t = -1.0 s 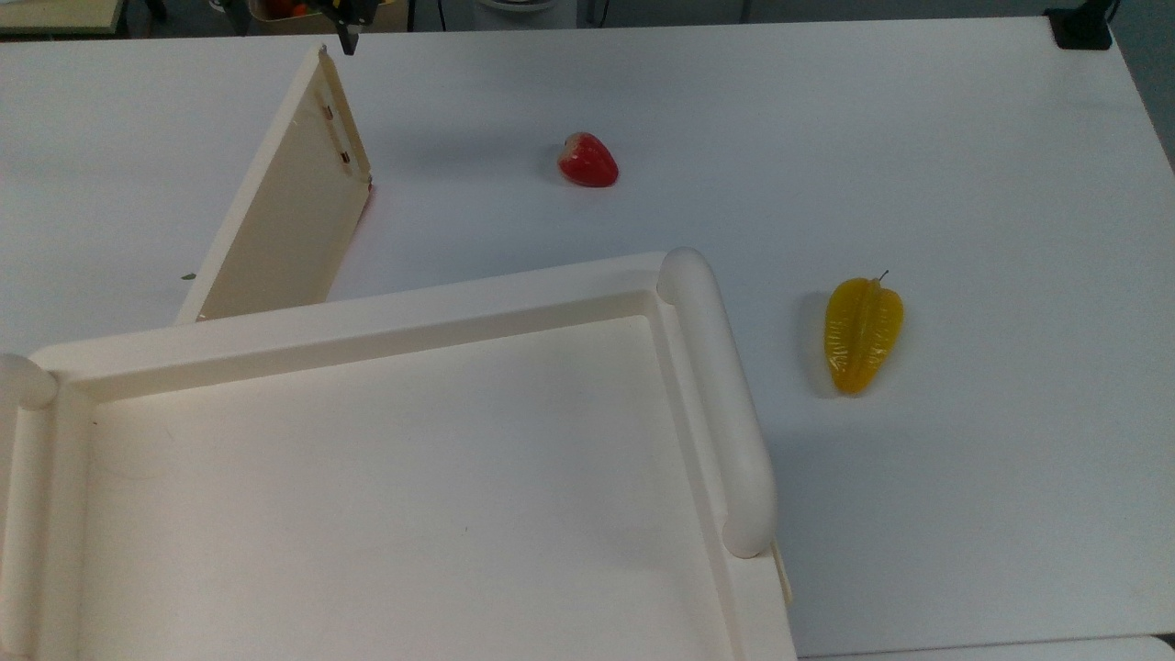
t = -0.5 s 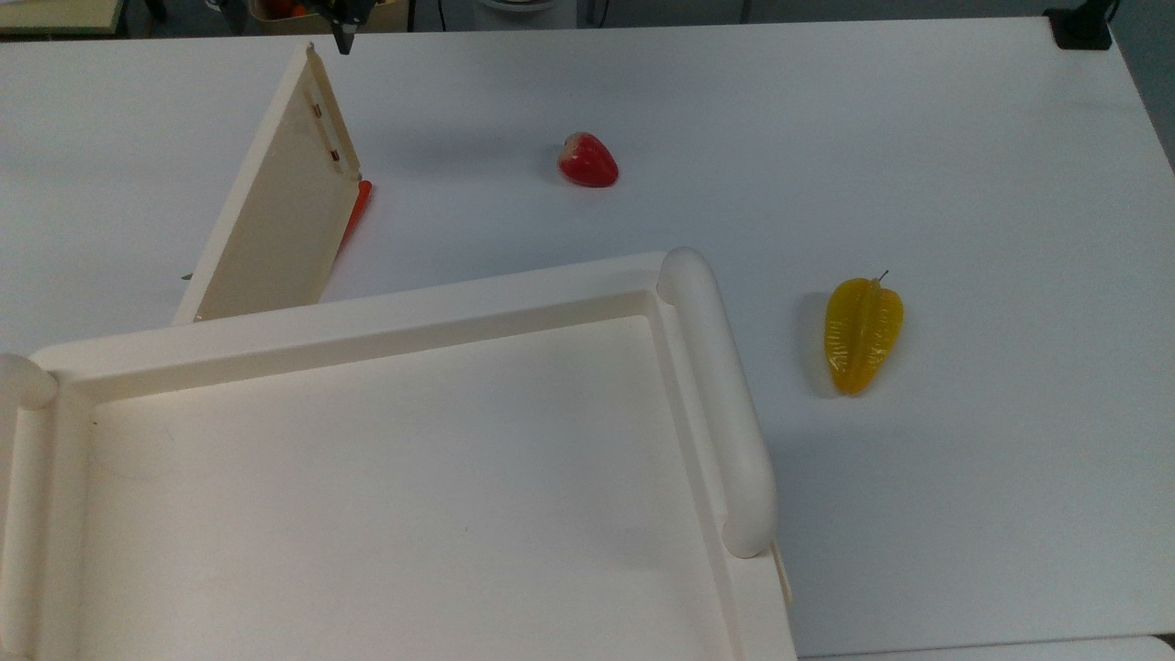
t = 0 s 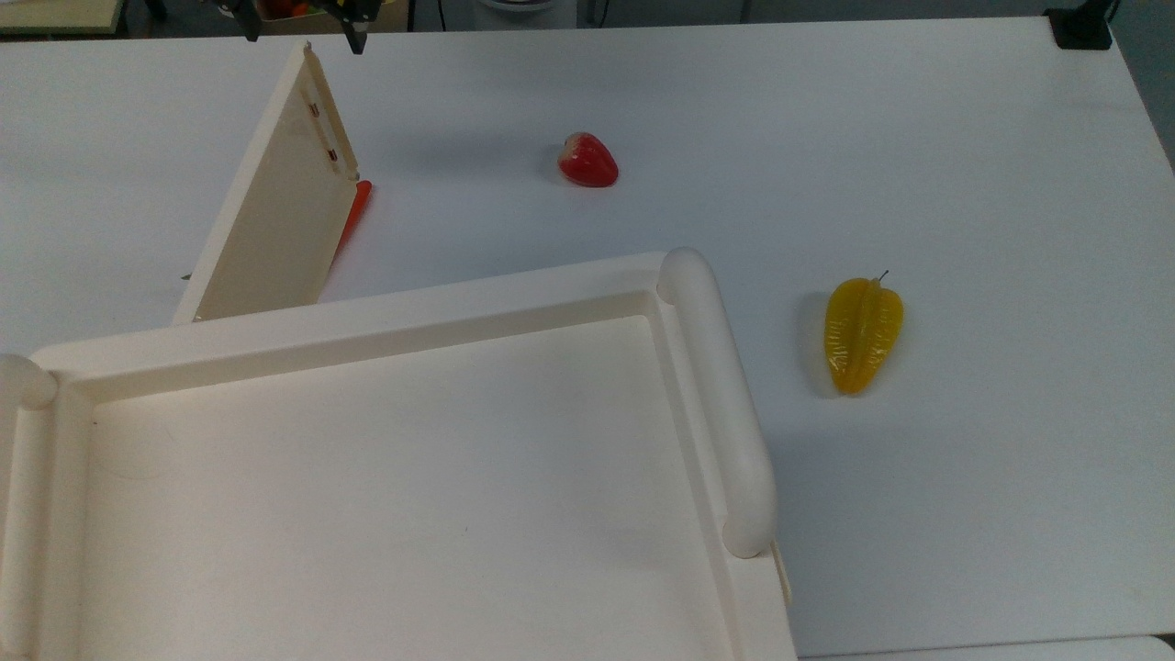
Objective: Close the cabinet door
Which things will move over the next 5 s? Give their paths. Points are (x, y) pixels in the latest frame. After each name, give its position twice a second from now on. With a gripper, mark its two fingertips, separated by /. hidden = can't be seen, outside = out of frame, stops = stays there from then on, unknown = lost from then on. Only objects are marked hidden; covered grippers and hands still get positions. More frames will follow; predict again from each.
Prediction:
cream cabinet door: (274, 231) (272, 230) (270, 229) (268, 229) (268, 229) (268, 229) (310, 244) (366, 277) hidden hidden hidden
black Robotiq gripper: (252, 39)/(358, 51) (266, 51)/(339, 50) (270, 43)/(285, 41) (222, 79)/(231, 76) (192, 114)/(202, 111) (216, 160)/(226, 157) (309, 179)/(318, 176) (422, 195)/(433, 192) (506, 257)/(517, 254) (546, 308)/(557, 307) (552, 318)/(563, 318)

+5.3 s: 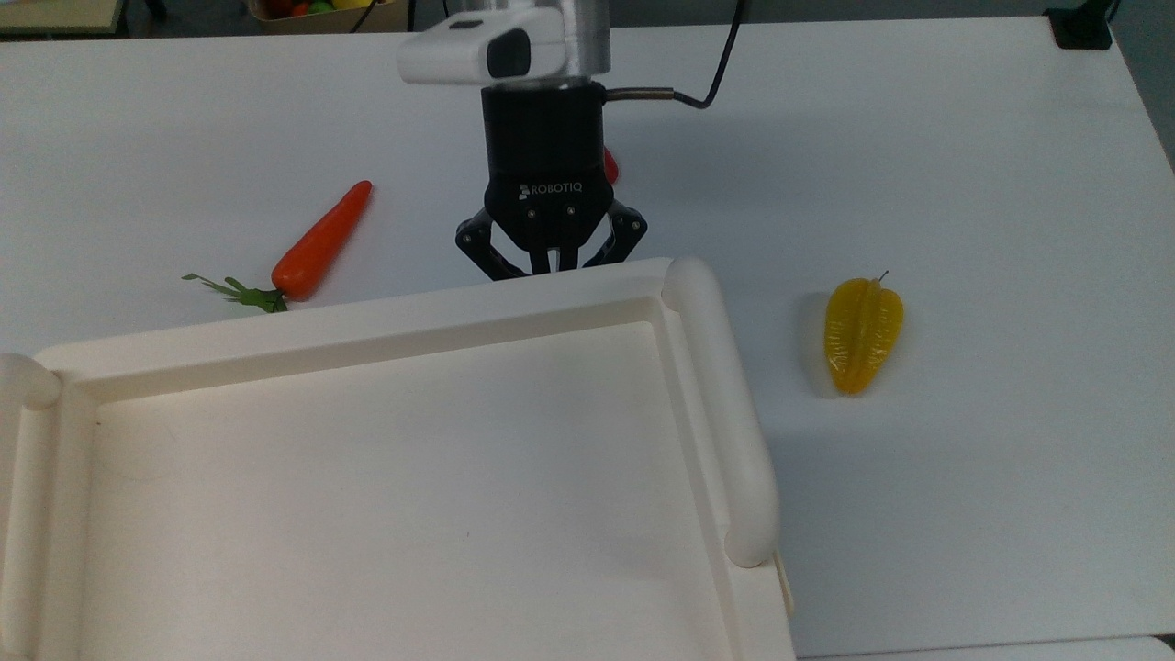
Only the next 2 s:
black Robotiq gripper: (551, 312)/(562, 312) (487, 232)/(497, 232) (368, 117)/(405, 121) (314, 78)/(400, 95) (312, 72)/(419, 95)

